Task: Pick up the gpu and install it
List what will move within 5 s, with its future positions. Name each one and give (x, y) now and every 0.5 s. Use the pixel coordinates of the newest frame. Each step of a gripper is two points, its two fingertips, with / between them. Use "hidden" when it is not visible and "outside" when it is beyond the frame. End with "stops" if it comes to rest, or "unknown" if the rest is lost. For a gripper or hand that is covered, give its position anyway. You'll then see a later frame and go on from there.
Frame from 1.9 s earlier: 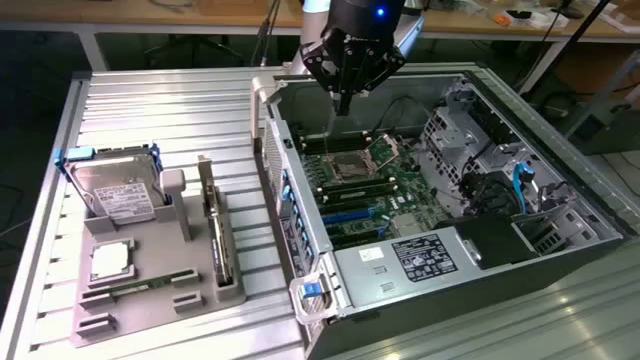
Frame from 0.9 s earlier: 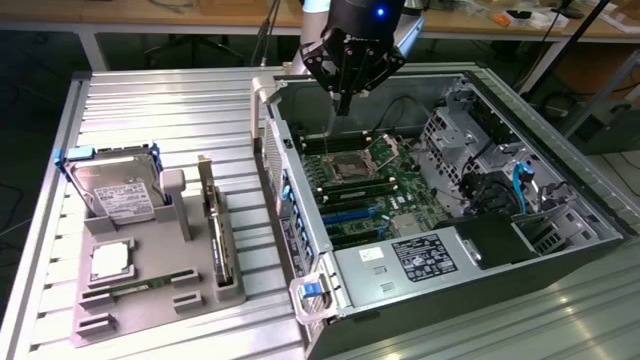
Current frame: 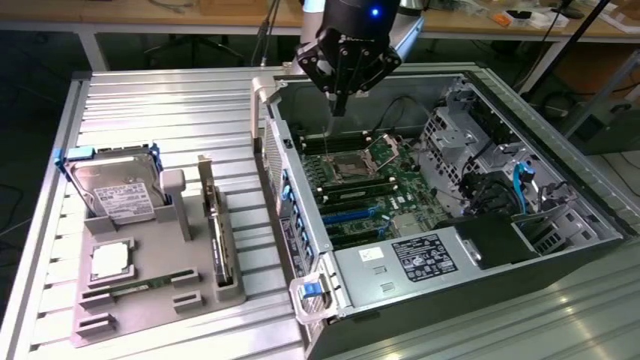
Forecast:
gripper: (336, 110)/(336, 110) (334, 111)/(334, 111) (332, 111)/(332, 111) (331, 111)/(330, 111) (329, 111)/(329, 111) (328, 112)/(327, 112) (326, 112)/(326, 112) stops

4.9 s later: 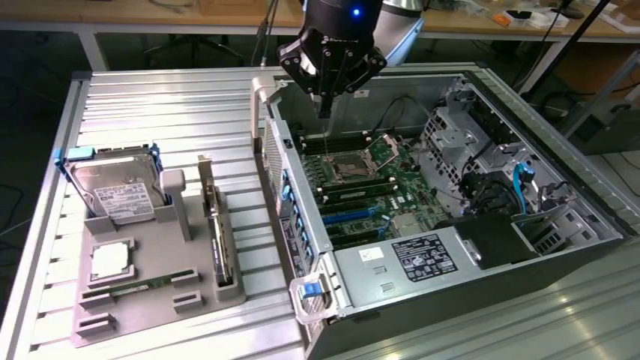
gripper: (322, 112)/(322, 112) (321, 112)/(320, 112) (319, 112)/(319, 112) (318, 112)/(318, 112) (317, 113)/(316, 113) (314, 113)/(314, 113) (312, 113)/(312, 113) (310, 113)/(310, 113) stops

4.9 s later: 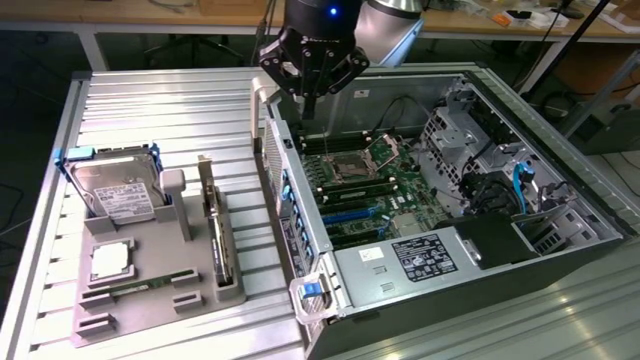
gripper: (306, 113)/(306, 113) (305, 113)/(304, 113) (303, 114)/(303, 114) (301, 114)/(301, 114) (299, 114)/(299, 114) (298, 114)/(298, 114) (296, 114)/(296, 114) stops

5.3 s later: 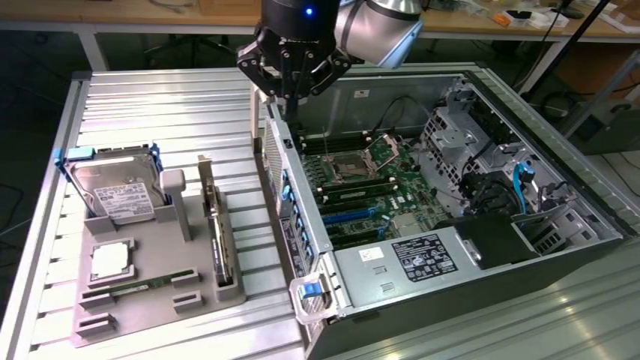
gripper: (289, 115)/(289, 115) (283, 116)/(283, 116) (279, 117)/(279, 117) (273, 118)/(272, 118) (266, 119)/(265, 119) (259, 121)/(259, 121) (251, 124)/(250, 124) (244, 131)/(244, 131) (235, 139)/(234, 139) (223, 147)/(222, 147) (210, 150)/(210, 150)

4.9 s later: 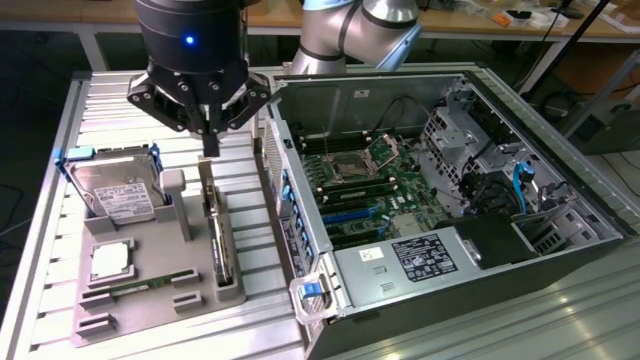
gripper: (214, 149)/(213, 149) (209, 151)/(208, 151) (211, 151)/(207, 151) (225, 149)/(192, 151) (229, 148)/(187, 150) (229, 148)/(187, 150) (229, 152)/(188, 154) (229, 155)/(189, 158) (230, 159)/(189, 162) (230, 163)/(190, 166) (231, 167)/(191, 170)

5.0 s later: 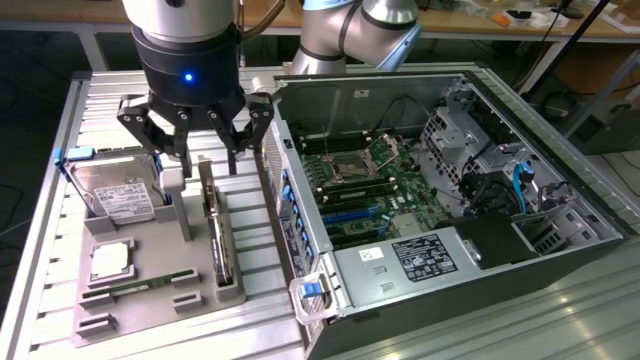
gripper: (231, 167)/(191, 170) (231, 171)/(191, 174) (231, 176)/(192, 178) (232, 182)/(193, 185) (234, 201)/(197, 204) (235, 216)/(200, 220) (233, 223)/(198, 227) (232, 228)/(199, 232) (233, 232)/(199, 236) stops

